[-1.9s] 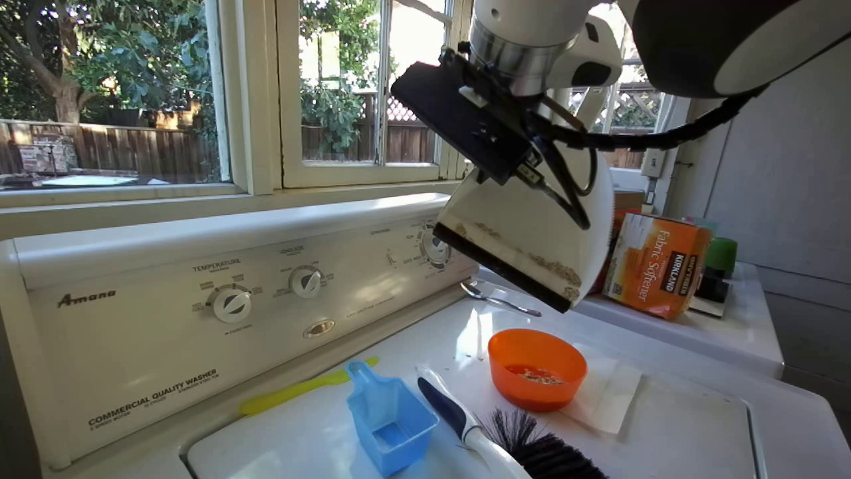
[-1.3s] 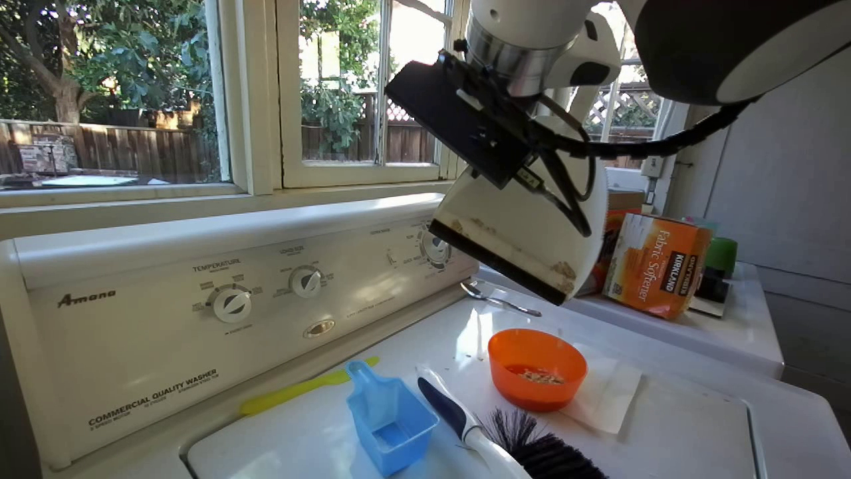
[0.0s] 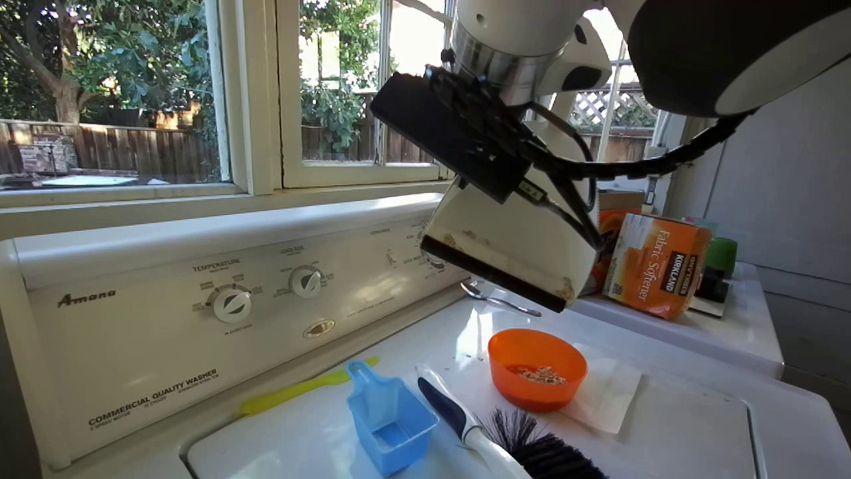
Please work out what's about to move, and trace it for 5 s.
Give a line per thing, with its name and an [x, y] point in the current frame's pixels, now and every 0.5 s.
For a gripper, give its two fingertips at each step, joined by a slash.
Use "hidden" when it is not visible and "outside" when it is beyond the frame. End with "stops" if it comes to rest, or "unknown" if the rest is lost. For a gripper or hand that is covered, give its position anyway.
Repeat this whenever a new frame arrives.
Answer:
white dustpan with black lip: [517, 214] [507, 209] [499, 205] [499, 206] [515, 201] [531, 174] [537, 169] [546, 184] [558, 200] [566, 199] [575, 206]
gripper: [462, 180]/[460, 178] [451, 177]/[449, 176] [442, 170]/[440, 169] [441, 169]/[439, 167] [459, 159]/[457, 156] [477, 128]/[475, 125] [477, 124]/[475, 121] [482, 138]/[480, 136] [499, 161]/[497, 159] [510, 159]/[508, 157] [519, 164]/[517, 163]

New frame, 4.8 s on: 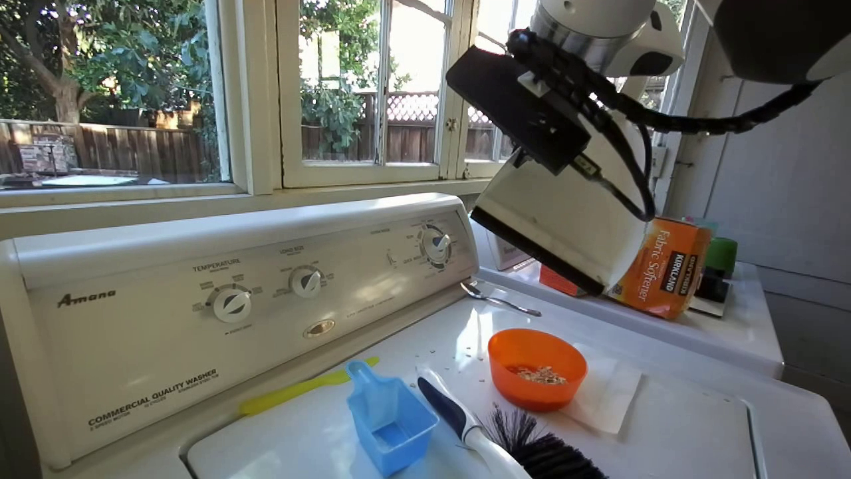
white dustpan with black lip: [570, 200] [583, 216] [614, 242] [650, 268] [695, 295] [739, 322] [740, 333] [716, 356] [696, 360] [679, 358] [667, 361]
gripper: [516, 160]/[514, 158] [522, 178]/[520, 176] [540, 206]/[538, 204] [572, 234]/[569, 233] [614, 268]/[611, 267] [643, 285]/[640, 284] [650, 294]/[647, 293] [632, 315]/[629, 314] [617, 318]/[615, 317] [604, 320]/[602, 318] [601, 329]/[580, 314]

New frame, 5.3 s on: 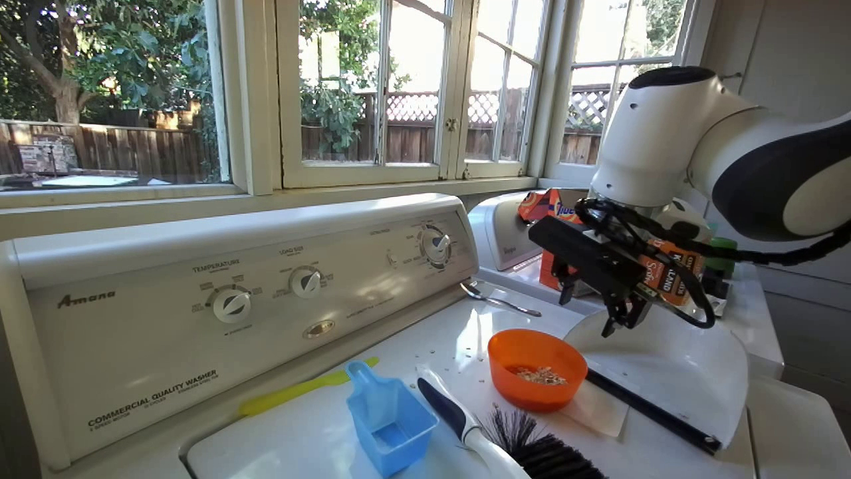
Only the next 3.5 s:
gripper: [604, 332]/[566, 304] [593, 297]/[548, 264] [568, 255]/[523, 221] [558, 230]/[507, 192] [572, 265]/[507, 223] [624, 231]/[556, 201] [734, 195]/[685, 181] [751, 170]/[727, 182]

